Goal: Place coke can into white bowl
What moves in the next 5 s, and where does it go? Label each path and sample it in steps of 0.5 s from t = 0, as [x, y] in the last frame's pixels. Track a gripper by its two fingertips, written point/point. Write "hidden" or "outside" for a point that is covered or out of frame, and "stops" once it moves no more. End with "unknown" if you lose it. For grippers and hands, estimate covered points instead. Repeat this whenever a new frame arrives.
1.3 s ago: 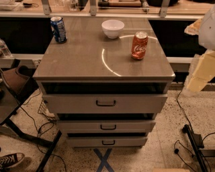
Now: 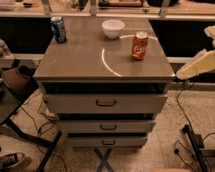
red coke can: [140, 46] [140, 46] [140, 46] [140, 46] [140, 46] [140, 46] [137, 45] [133, 44] [131, 43] [129, 43] [127, 42]
robot gripper with yellow fingers: [178, 75]/[205, 30] [171, 52]/[207, 19] [168, 42]/[206, 15] [162, 42]/[199, 16] [143, 45]/[178, 22] [125, 48]/[156, 28] [116, 49]/[145, 30] [114, 49]/[139, 32] [113, 48]/[135, 33] [113, 46]/[132, 34] [113, 44]/[129, 35]

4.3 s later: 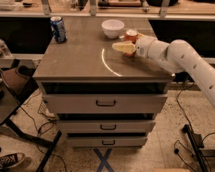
red coke can: [130, 43] [127, 42] [126, 37] [125, 28] [124, 19] [119, 8] [114, 5] [113, 8] [113, 10] stops
robot gripper with yellow fingers: [113, 46]/[134, 33] [113, 45]/[130, 34] [113, 39]/[128, 29] [113, 30]/[127, 21] [114, 21]/[126, 13] [109, 9]/[121, 3] [105, 5]/[117, 0] [104, 8]/[116, 3] [104, 11]/[116, 6] [104, 12]/[116, 7] [104, 12]/[116, 7]

